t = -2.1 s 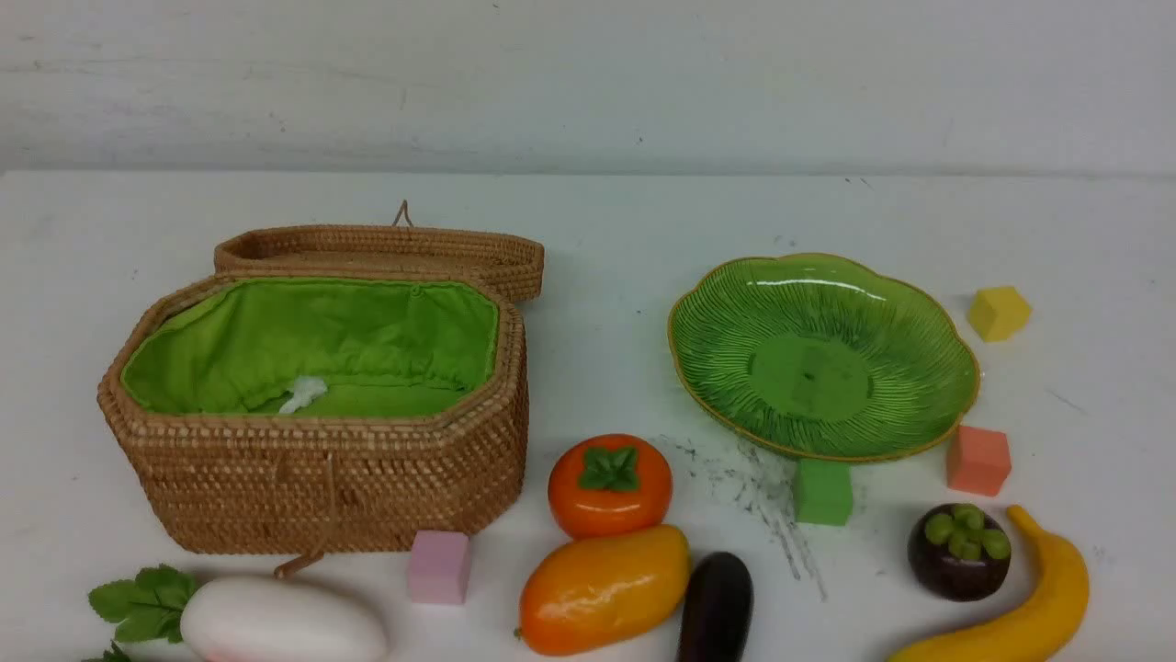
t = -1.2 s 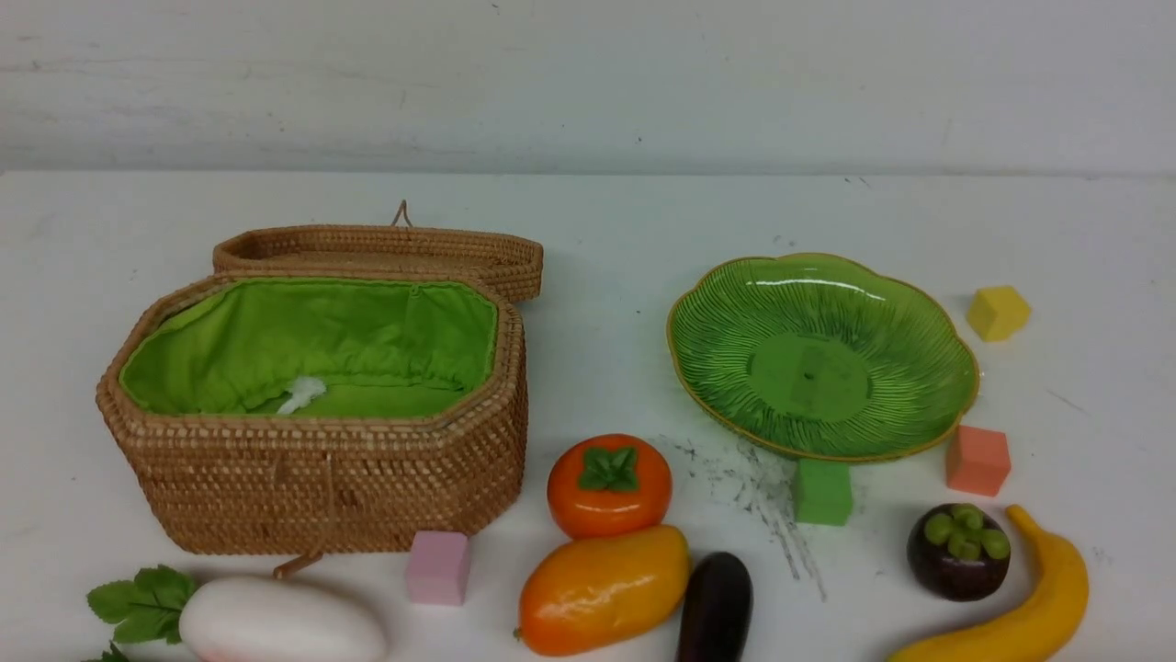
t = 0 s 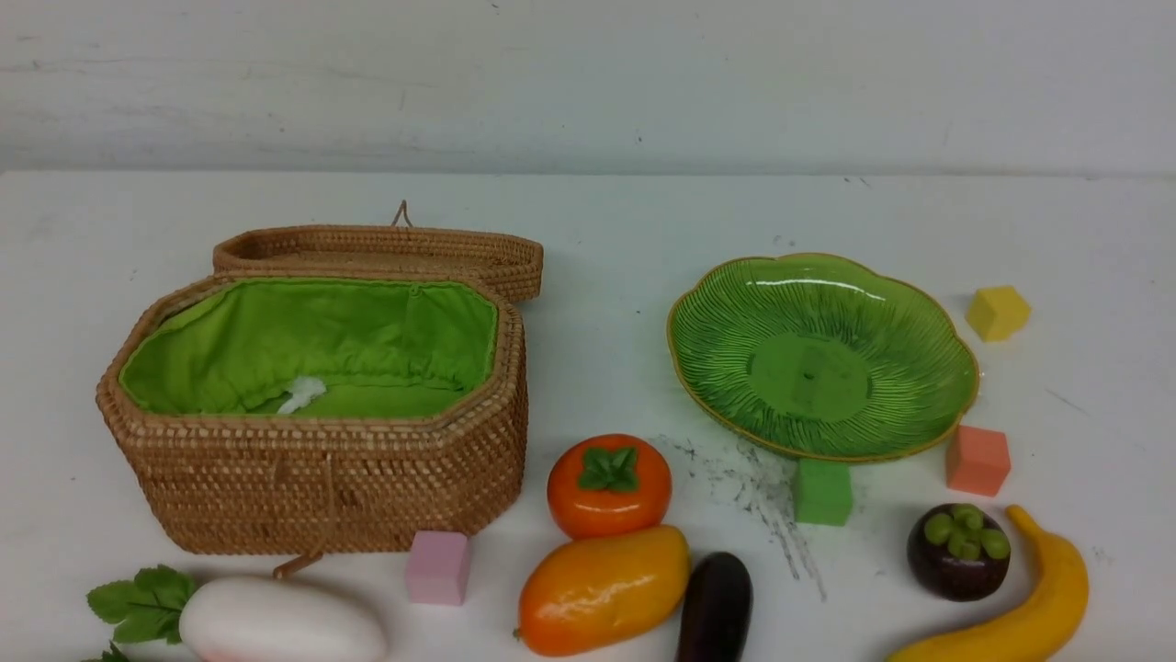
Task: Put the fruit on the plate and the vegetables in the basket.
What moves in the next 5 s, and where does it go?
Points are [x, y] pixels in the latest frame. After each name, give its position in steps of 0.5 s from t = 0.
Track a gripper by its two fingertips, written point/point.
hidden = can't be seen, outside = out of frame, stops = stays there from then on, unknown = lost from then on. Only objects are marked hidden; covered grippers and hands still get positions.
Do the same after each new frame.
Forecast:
dark purple mangosteen: [959, 552] [959, 552] [959, 552] [959, 552] [959, 552] [953, 550] [944, 547] [949, 535] [923, 449] [828, 274] [840, 326]
robot's left gripper: outside outside/[37, 620] outside outside [87, 503]/[133, 482] [93, 506]/[138, 485] [93, 506]/[138, 485] [92, 513]/[138, 491] [92, 514]/[138, 493] [92, 514]/[138, 493] [91, 524]/[137, 503]
robot's right gripper: outside outside outside outside [1052, 520]/[1141, 537] [920, 529]/[1025, 537] [897, 528]/[977, 527] [903, 534]/[982, 532] [896, 407]/[975, 404] [794, 264]/[858, 266] [806, 310]/[884, 322]

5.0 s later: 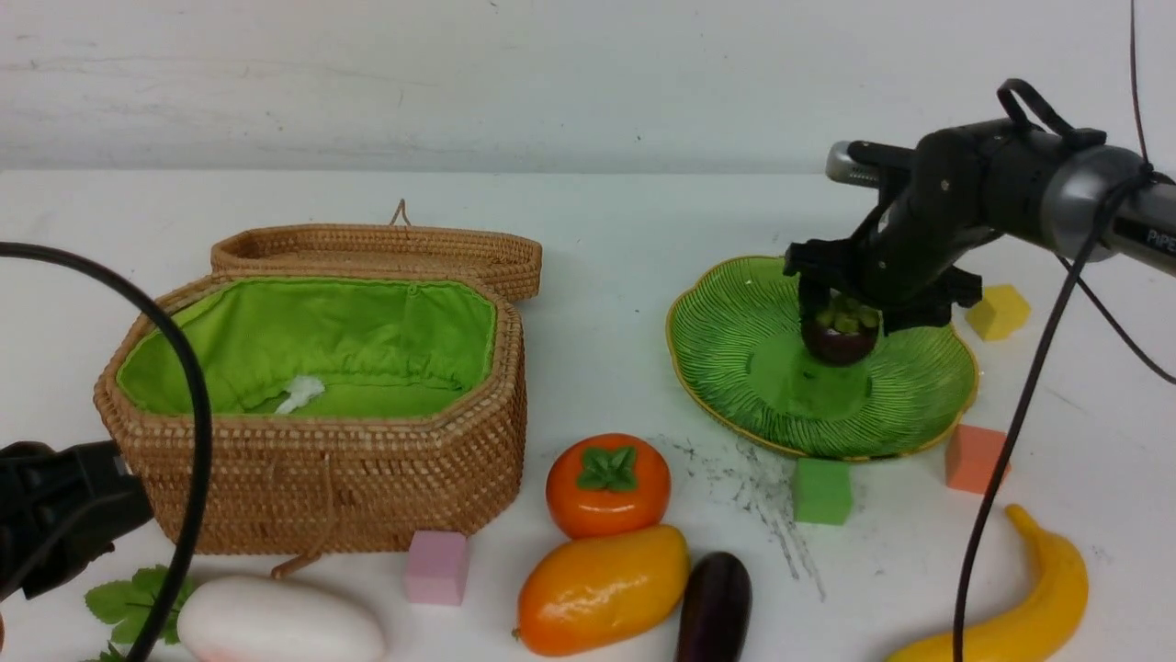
yellow banana: [1022, 614] [1022, 614] [1022, 614] [1021, 612] [1009, 545] [954, 322] [870, 358] [833, 371] stops
robot's left gripper: [91, 524]/[137, 502] [89, 538]/[136, 517] [88, 545]/[135, 523] [88, 537]/[135, 516] [88, 537]/[136, 516] [88, 537]/[136, 516] [86, 556]/[133, 535] [81, 583]/[130, 562] stops
robot's right gripper: [805, 309]/[881, 321] [871, 251]/[963, 256] [1019, 414]/[1127, 439] [984, 597]/[1070, 637] [998, 543]/[1052, 564] [945, 262]/[992, 282] [876, 335]/[918, 353] [855, 346]/[938, 385] [898, 257]/[982, 283] [642, 427]/[720, 425] [594, 469]/[665, 482]

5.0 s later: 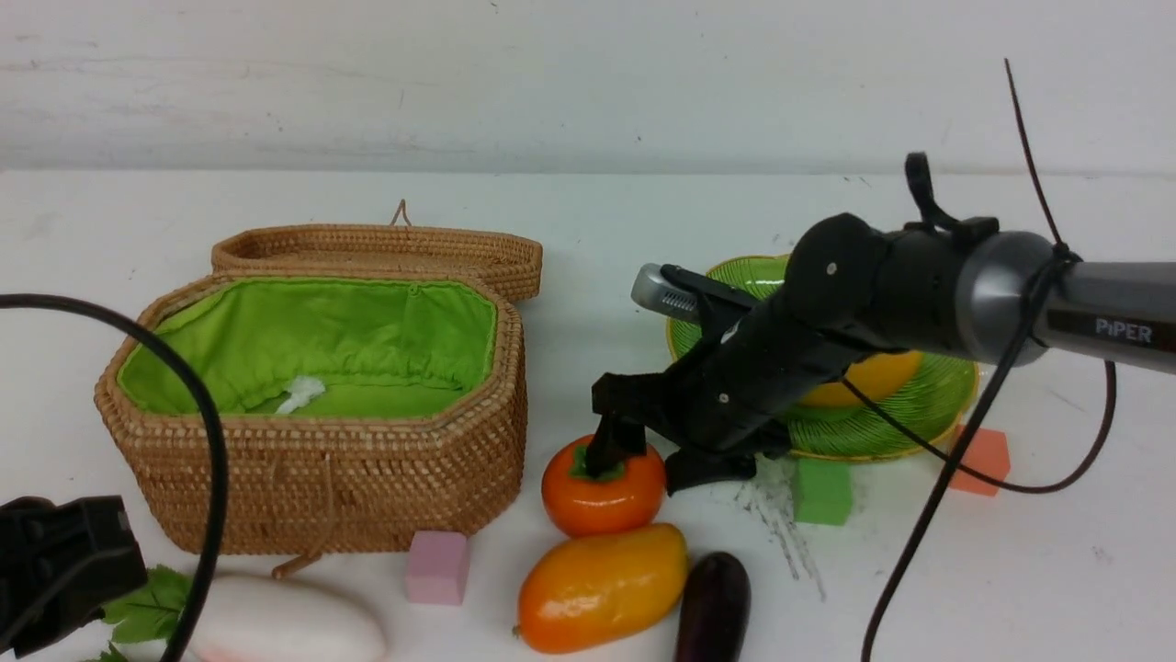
yellow banana: [825, 373] [825, 373] [825, 373] [825, 373] [825, 373] [857, 397] stops
orange persimmon: [603, 485] [658, 408] [730, 333] [797, 269] [750, 258] [752, 282] [751, 292] [748, 294] hidden hidden [744, 297]
yellow-orange mango: [603, 587] [605, 597] [601, 595] [592, 585] [578, 569] [584, 577] [586, 579] [577, 576] [571, 517] [626, 383] [780, 305]
robot's left gripper: [81, 588]/[130, 566] [78, 602]/[127, 580] [71, 587]/[121, 566] [75, 569]/[124, 549] [73, 559]/[123, 539] [73, 559]/[122, 539] [72, 567]/[121, 547] [71, 571]/[120, 550] [69, 580]/[118, 560] [68, 580]/[118, 560] [68, 570]/[118, 550]
robot's right gripper: [594, 469]/[665, 482] [616, 458]/[676, 473] [838, 233]/[888, 269] [790, 221]/[828, 257] [744, 238]/[789, 256] [742, 232]/[800, 257] [693, 420]/[694, 357] [624, 609]/[585, 528] [607, 654]/[577, 566] [653, 400]/[660, 328] [769, 341]/[801, 288]

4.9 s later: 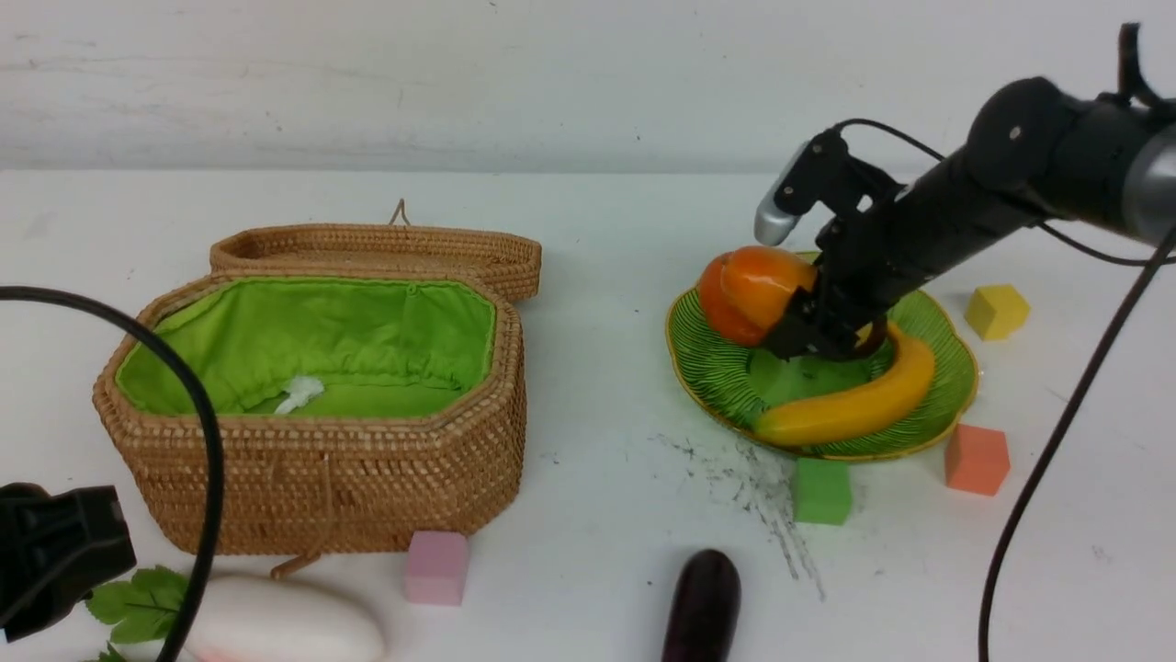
yellow-orange mango: [777, 291] [790, 360] stops
purple eggplant: [698, 625] [707, 627] [707, 627] [698, 634] [568, 393] [409, 289] [367, 397] [334, 414] [340, 423] stops
robot's left gripper: [69, 570]/[118, 550] [68, 569]/[117, 549] [67, 572]/[118, 559] [55, 575]/[107, 563] [71, 578]/[122, 564] [90, 605]/[140, 589] [83, 637]/[134, 621] [83, 637]/[134, 620] [109, 534]/[156, 517] [114, 498]/[159, 481] [114, 498]/[159, 480]
robot's right gripper: [772, 344]/[801, 292] [779, 303]/[825, 260] [647, 429]/[719, 427] [661, 645]/[748, 657] [527, 403]/[584, 390] [374, 320]/[425, 303] [358, 280]/[442, 244] outside outside outside outside

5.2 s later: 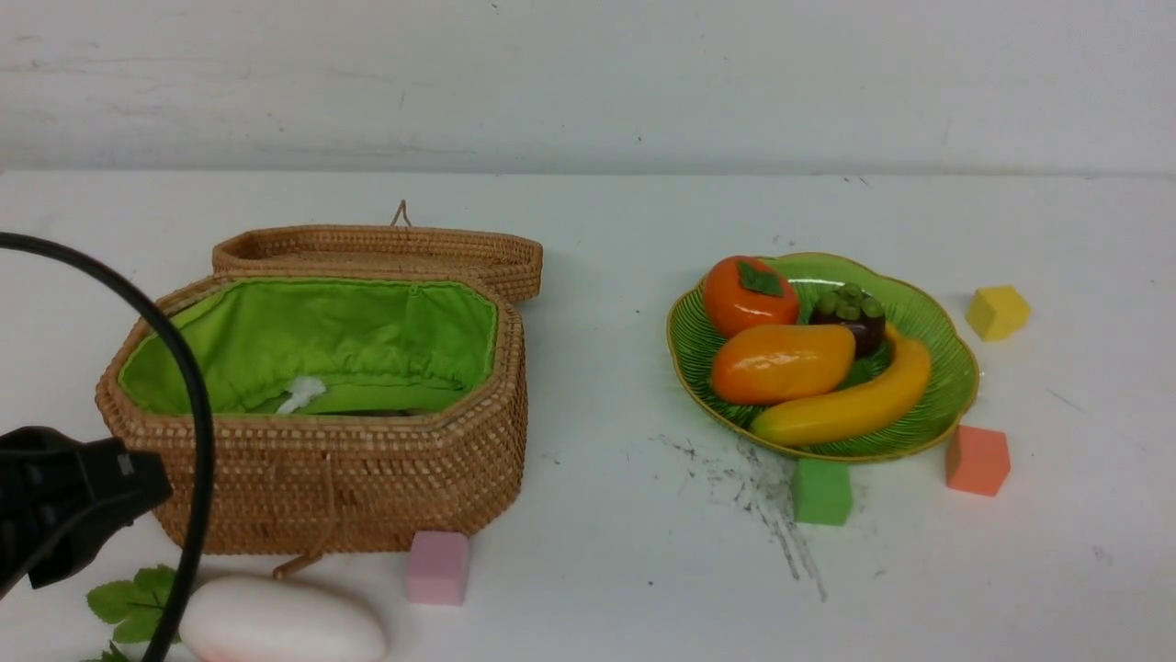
robot's left gripper: [113, 498]/[159, 480] [112, 497]/[157, 480] [111, 496]/[156, 478] [111, 496]/[156, 478] [111, 496]/[156, 478] [111, 444]/[155, 426] outside/[198, 643] outside outside outside outside

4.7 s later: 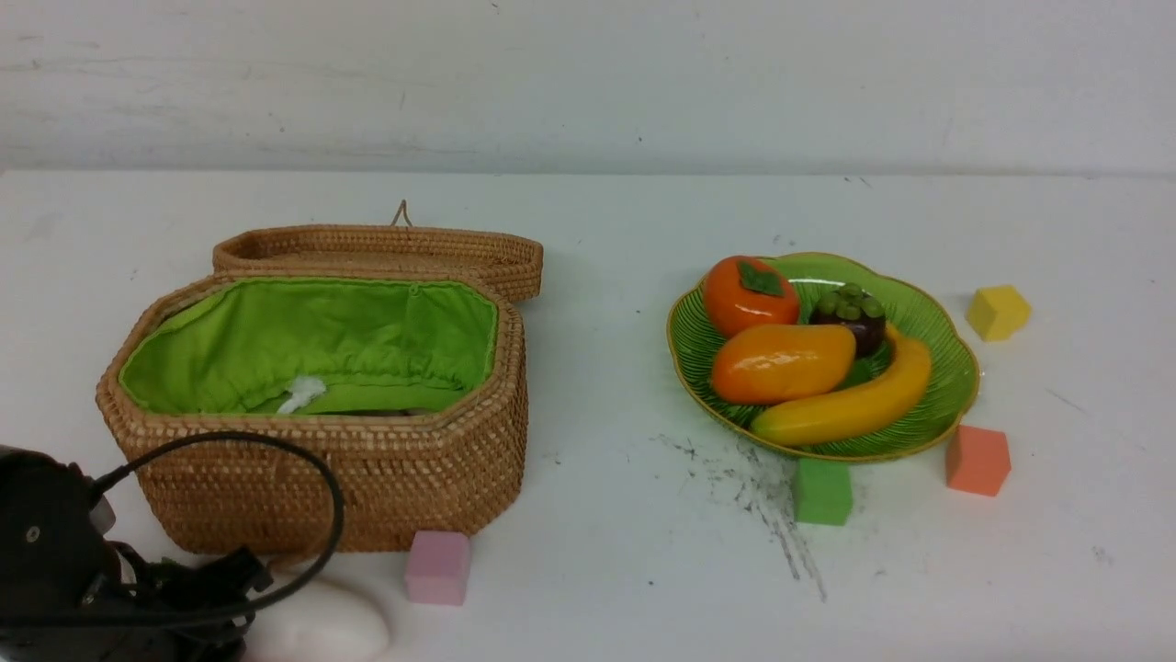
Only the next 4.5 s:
orange carrot with leaves: hidden hidden hidden [355, 318] [356, 340] [358, 376] [358, 390] stops
robot's left gripper: outside outside outside/[190, 612] [250, 305]/[302, 258] [276, 314]/[320, 269] [242, 316]/[307, 262] [74, 422]/[175, 367] [208, 622]/[274, 548] [237, 657]/[300, 590] [226, 652]/[294, 590]

